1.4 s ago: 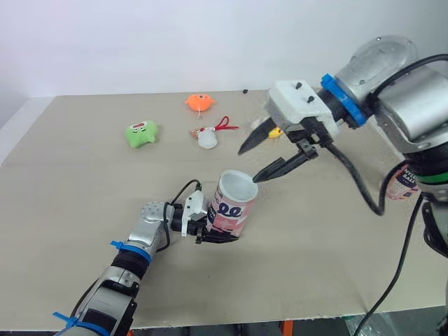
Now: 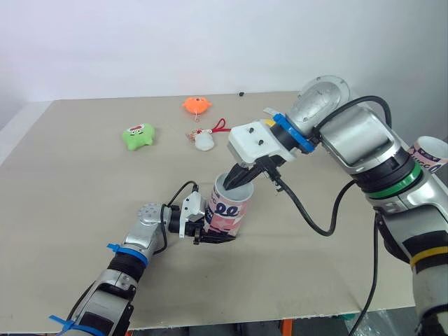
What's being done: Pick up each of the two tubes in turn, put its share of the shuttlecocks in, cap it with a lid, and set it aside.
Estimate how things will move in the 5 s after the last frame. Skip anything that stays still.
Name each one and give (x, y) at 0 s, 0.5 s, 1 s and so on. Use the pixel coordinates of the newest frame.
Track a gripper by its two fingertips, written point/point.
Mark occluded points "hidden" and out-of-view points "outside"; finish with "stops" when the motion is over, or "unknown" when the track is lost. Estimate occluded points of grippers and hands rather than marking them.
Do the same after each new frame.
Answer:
pink shuttlecock tube: (228, 207) (229, 211) (229, 214) (228, 218) (221, 217) (215, 217) (212, 219) (210, 219) (208, 219) (206, 219) (239, 193)
white round lid: (234, 187) (237, 194) (240, 201) (239, 206) (226, 202) (216, 202) (210, 203) (208, 204) (206, 203) (203, 203) (240, 171)
left gripper: (236, 238)/(228, 211) (234, 241)/(227, 211) (232, 243)/(226, 210) (229, 246)/(223, 210) (217, 250)/(213, 215) (199, 254)/(195, 219) (180, 256)/(175, 221) (173, 254)/(165, 218) (176, 249)/(168, 212) (178, 244)/(170, 207) (198, 231)/(191, 194)
right gripper: (226, 190)/(223, 186) (244, 201)/(243, 188) (262, 213)/(262, 190) (276, 222)/(277, 191) (274, 221)/(276, 190) (264, 236)/(266, 205) (242, 249)/(246, 218) (222, 247)/(228, 214) (216, 247)/(222, 215) (210, 248)/(217, 216) (233, 220)/(244, 197)

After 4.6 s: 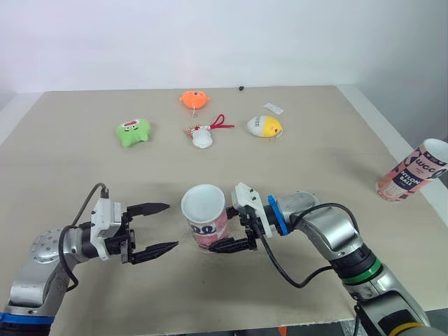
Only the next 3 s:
pink shuttlecock tube: (206, 219) (247, 187) (302, 164) (353, 164) (360, 171) (359, 171) (354, 169)
white round lid: (203, 203) (249, 163) (312, 137) (369, 139) (378, 147) (377, 146) (371, 144)
left gripper: (178, 243)/(170, 206) (203, 228)/(196, 191) (232, 208)/(225, 173) (254, 195)/(247, 162) (257, 199)/(250, 166) (247, 203)/(240, 172) (232, 209)/(224, 181)
right gripper: (209, 248)/(216, 216) (239, 214)/(251, 192) (282, 186)/(301, 175) (323, 179)/(350, 173) (328, 190)/(357, 183) (320, 208)/(348, 201) (311, 225)/(334, 218)

